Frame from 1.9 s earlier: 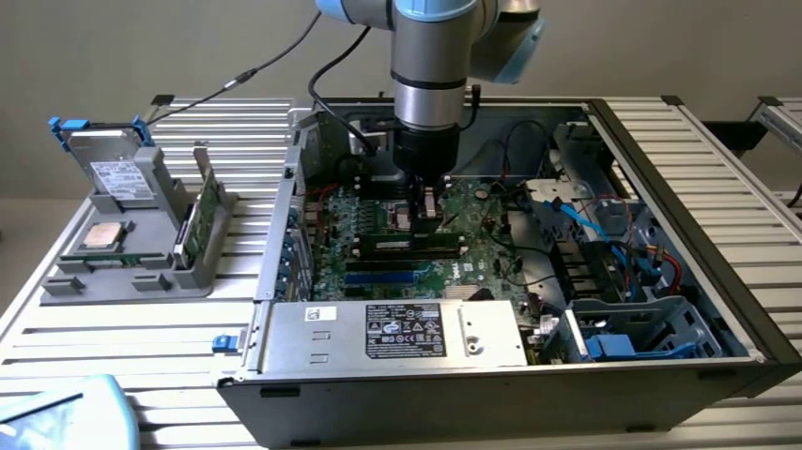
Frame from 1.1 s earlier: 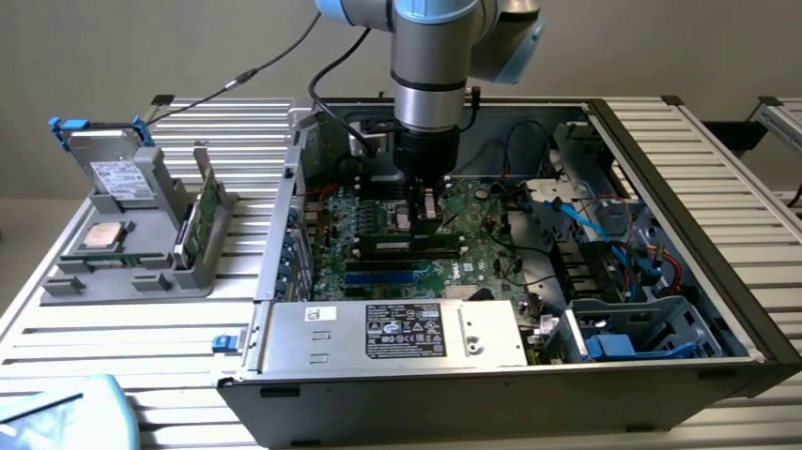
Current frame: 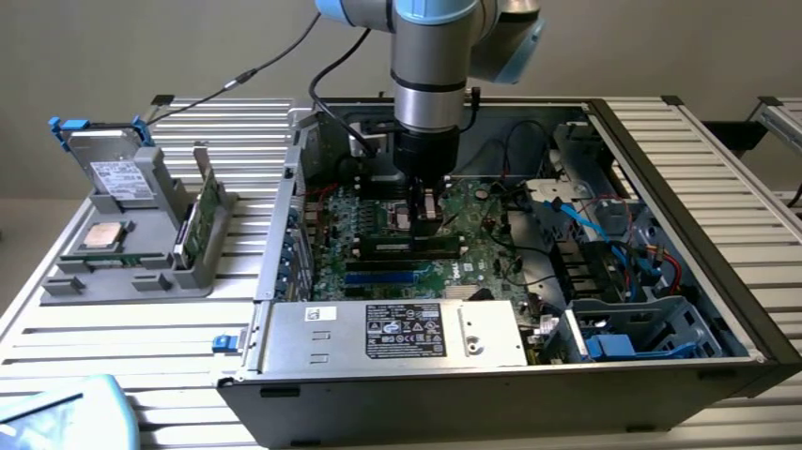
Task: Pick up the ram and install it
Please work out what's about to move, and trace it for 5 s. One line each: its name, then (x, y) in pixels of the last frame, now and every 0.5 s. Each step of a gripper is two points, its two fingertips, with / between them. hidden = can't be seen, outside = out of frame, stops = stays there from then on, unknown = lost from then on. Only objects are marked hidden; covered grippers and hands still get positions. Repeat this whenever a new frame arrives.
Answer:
gripper: (417, 244)/(417, 247) (416, 243)/(418, 248) (416, 241)/(418, 250) (415, 229)/(420, 247) (415, 222)/(421, 245) (415, 226)/(419, 242) (416, 228)/(418, 233) stops

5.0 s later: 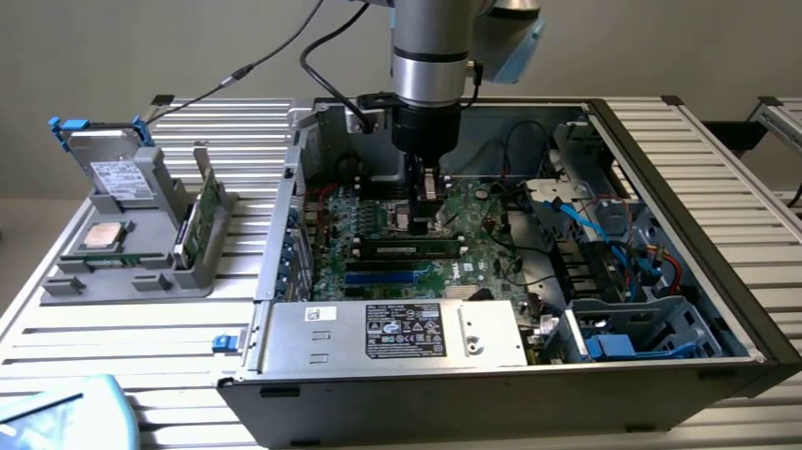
gripper: (417, 230)/(417, 230) (426, 230)/(426, 230) (434, 230)/(434, 230) (435, 232)/(436, 232) (435, 236)/(435, 236) (435, 240)/(435, 240) (435, 239)/(435, 239) (429, 236)/(429, 236) (420, 236)/(420, 236) (410, 236)/(410, 237) (405, 238)/(405, 239)

